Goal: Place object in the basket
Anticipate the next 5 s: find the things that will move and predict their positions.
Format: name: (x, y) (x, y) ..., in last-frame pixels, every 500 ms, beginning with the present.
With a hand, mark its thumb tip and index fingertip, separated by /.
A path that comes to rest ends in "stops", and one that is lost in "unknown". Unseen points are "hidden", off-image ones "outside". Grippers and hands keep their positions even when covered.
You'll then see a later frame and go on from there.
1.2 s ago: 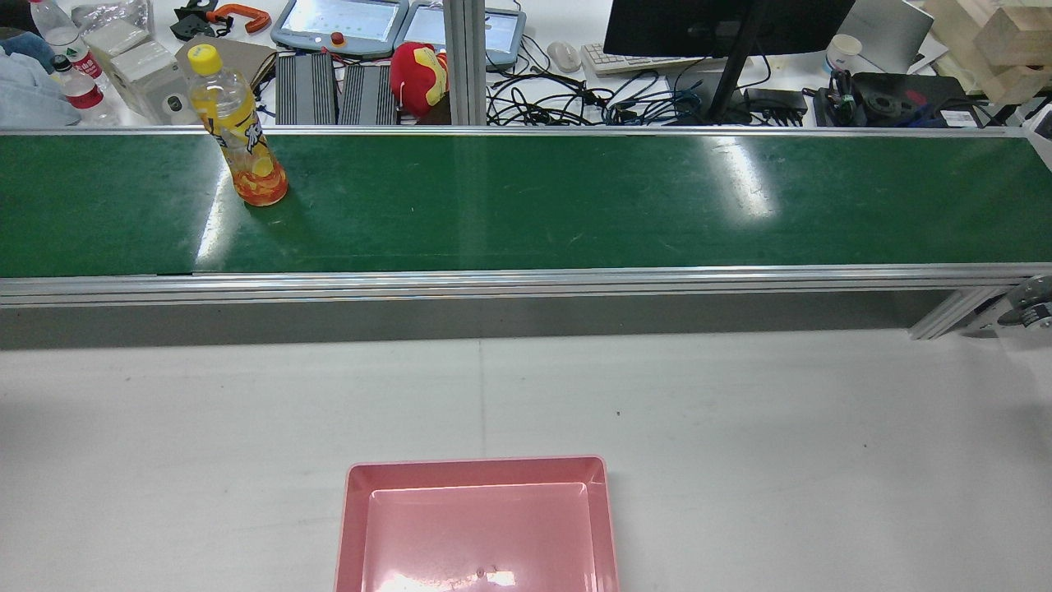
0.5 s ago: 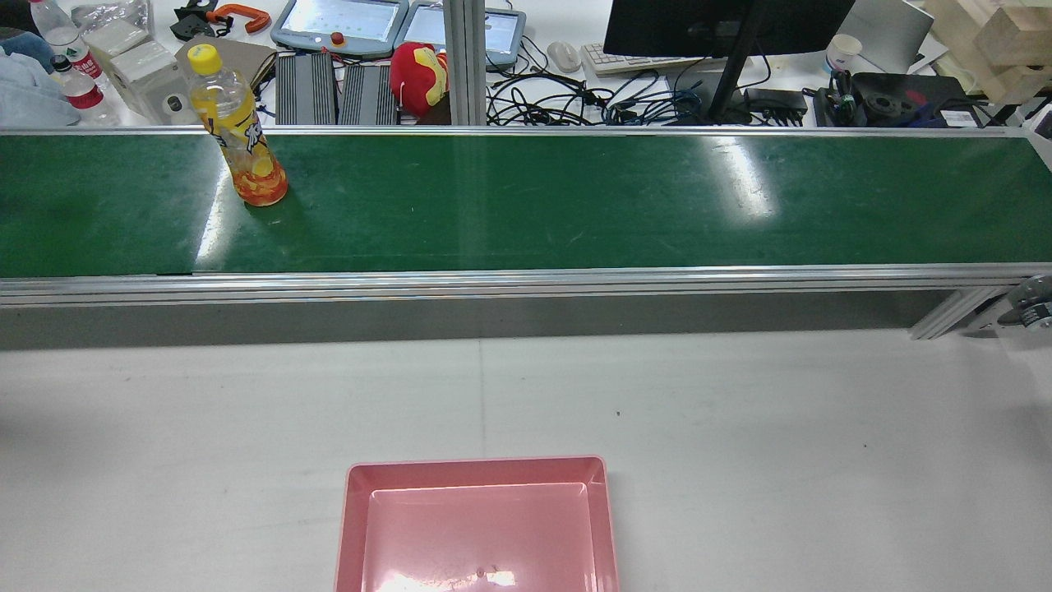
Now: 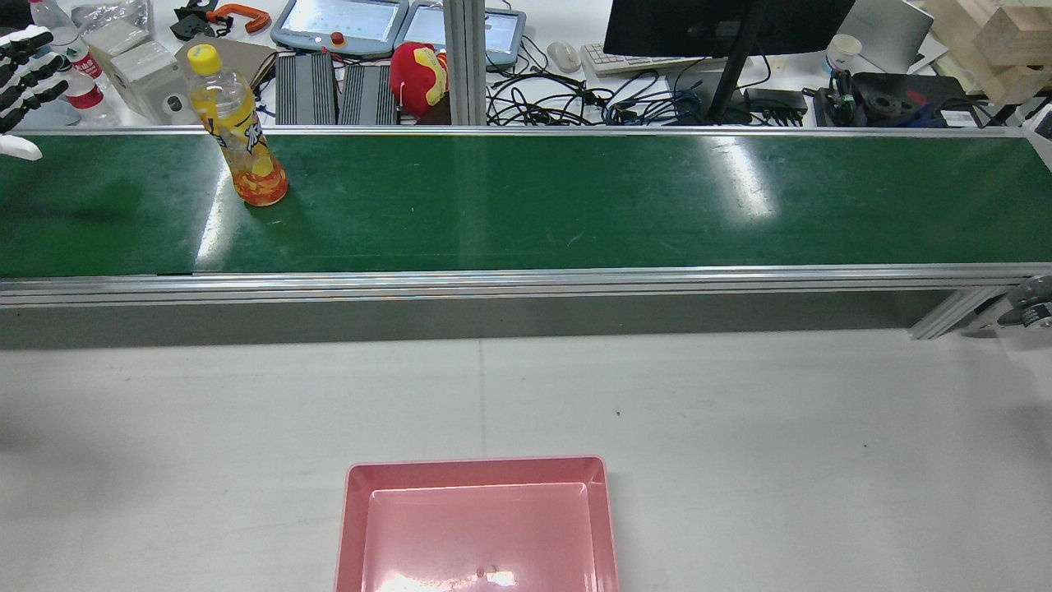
orange drink bottle with yellow cap: (240, 132) (240, 132) (240, 132) (240, 132) (240, 132) (238, 131) (235, 130) (232, 128) (272, 160) (316, 261) (382, 406)
five-fingered robot hand: (39, 155)/(51, 36) (92, 183)/(112, 64) (140, 185)/(153, 70) (184, 176)/(185, 64) (225, 171)/(219, 64) (258, 157)/(253, 60) (255, 144)/(258, 75) (252, 130)/(263, 90) (289, 162)/(314, 125) (327, 275)/(369, 233) (397, 435)/(445, 380)

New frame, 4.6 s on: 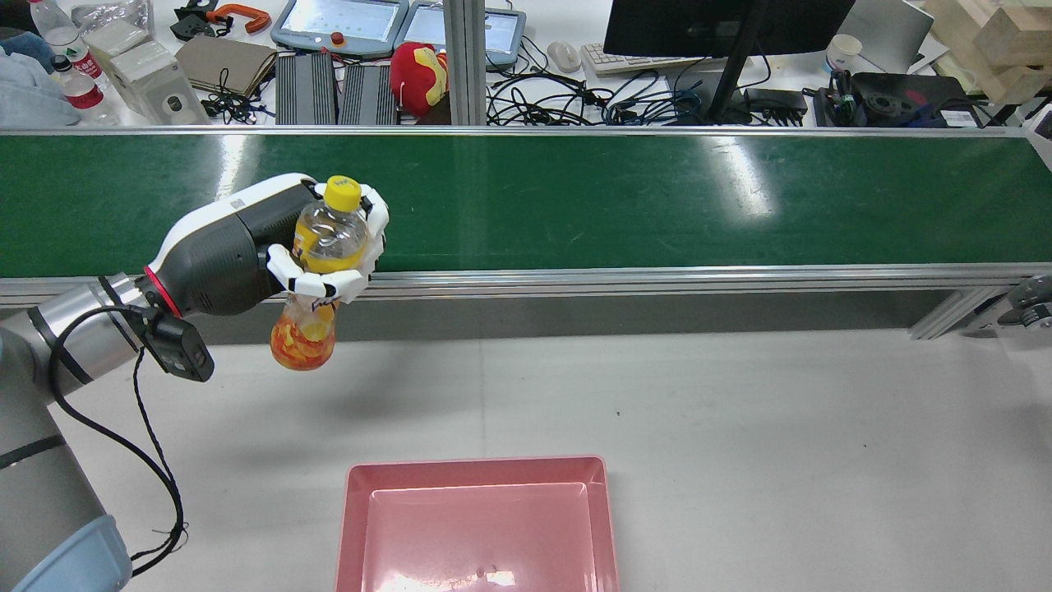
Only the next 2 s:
orange drink bottle with yellow cap: (322, 275) (391, 426) (438, 532) (456, 558) (468, 554)
five-fingered robot hand: (332, 291)/(376, 248) (407, 457)/(455, 399) (448, 568)/(507, 508) (450, 590)/(521, 516) (455, 590)/(529, 474)

